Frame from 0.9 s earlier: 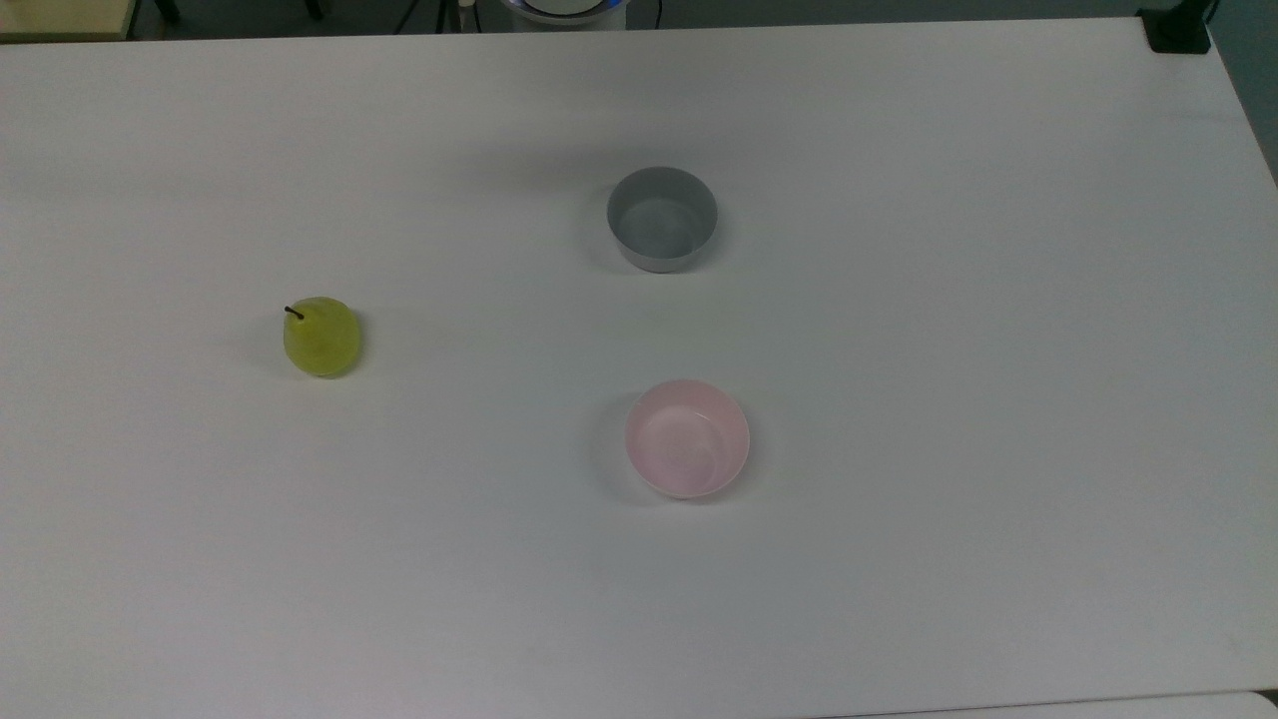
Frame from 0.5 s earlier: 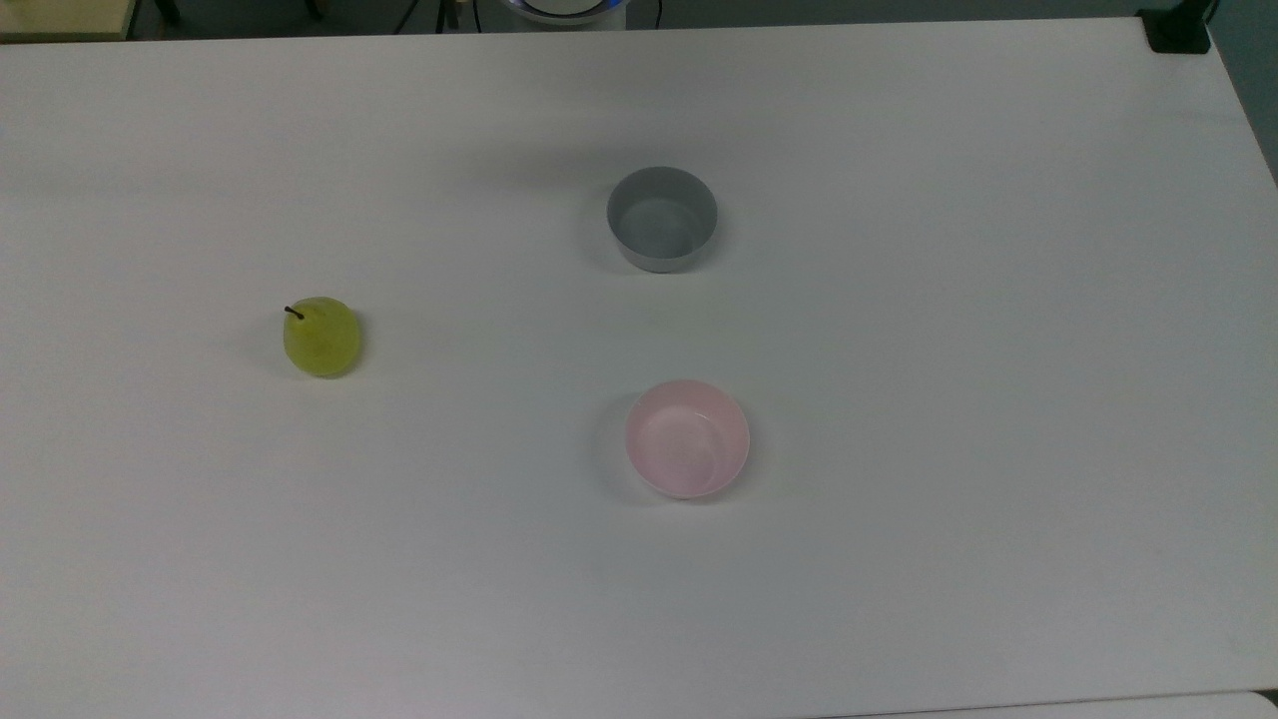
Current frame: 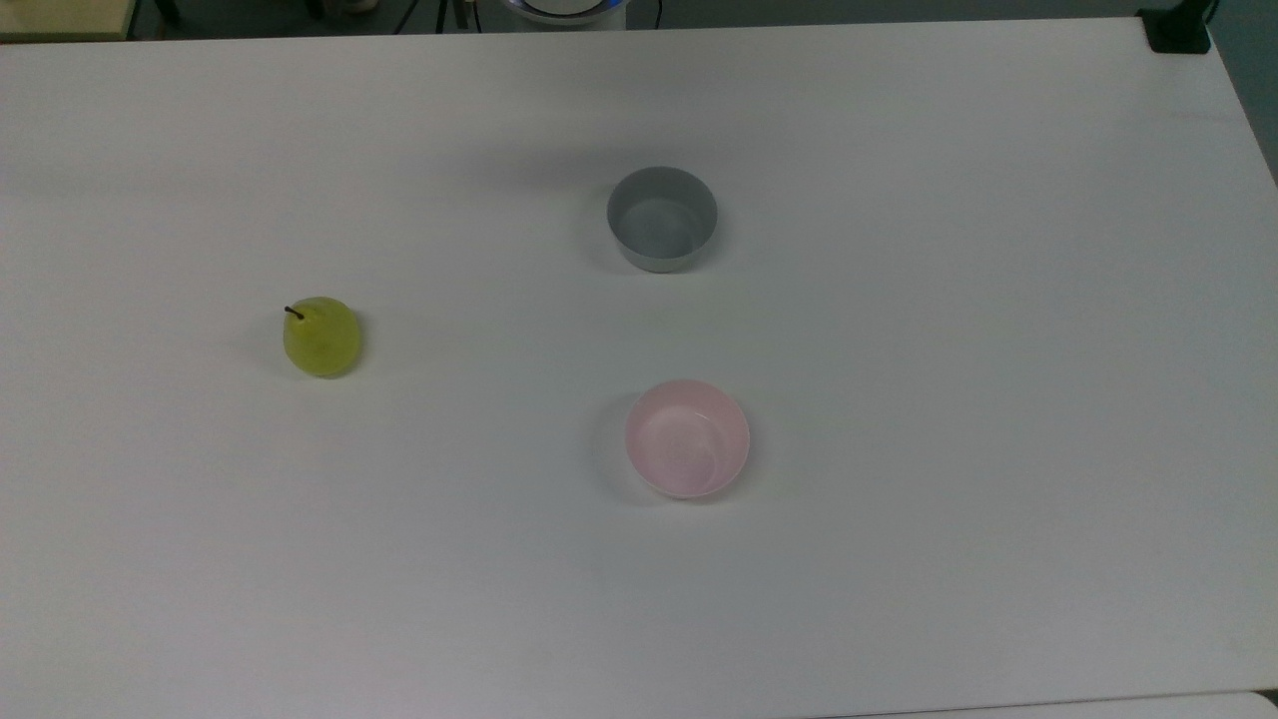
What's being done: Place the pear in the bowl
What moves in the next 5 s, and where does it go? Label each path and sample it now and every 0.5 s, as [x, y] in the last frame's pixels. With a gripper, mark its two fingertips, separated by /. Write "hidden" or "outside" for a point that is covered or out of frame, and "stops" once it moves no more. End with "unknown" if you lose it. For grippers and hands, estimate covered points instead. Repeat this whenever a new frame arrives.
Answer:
green pear: [323, 337] [323, 337] [323, 337] [323, 337] [323, 337] [323, 337] [323, 337] [323, 337] [320, 341] [312, 301] [369, 287]
black robot gripper: outside outside outside [219, 91]/[341, 97] [229, 200]/[341, 205] [238, 274]/[344, 276] [257, 314]/[359, 312] [276, 336]/[361, 332] [278, 341]/[356, 337] [267, 302]/[354, 299] [323, 290]/[415, 287]

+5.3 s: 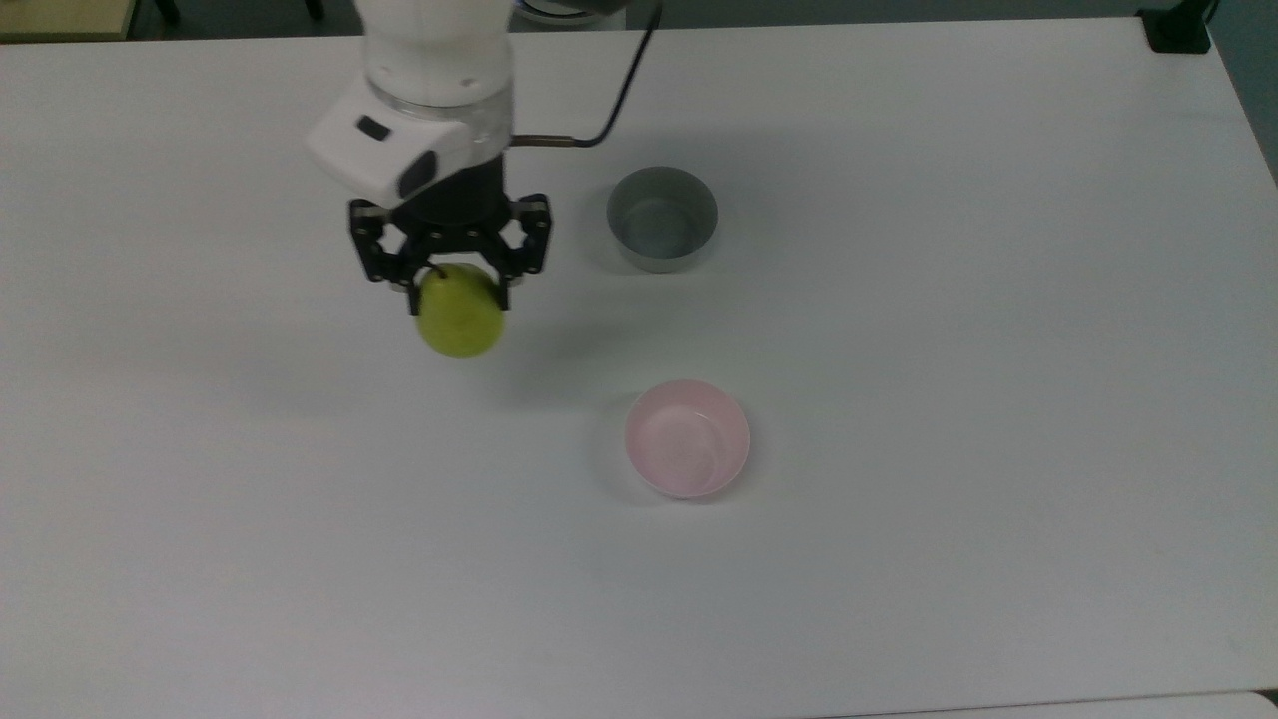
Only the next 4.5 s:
green pear: [459, 310] [594, 330] [655, 357] [683, 412] [692, 425] [691, 433] stops
black robot gripper: [415, 314]/[505, 310] [552, 337]/[640, 328] [615, 365]/[699, 355] [645, 418]/[721, 408] [656, 429]/[732, 419] [647, 425]/[743, 415] [627, 401]/[732, 394] [485, 196]/[610, 194] [412, 91]/[536, 97] [393, 59]/[513, 67]

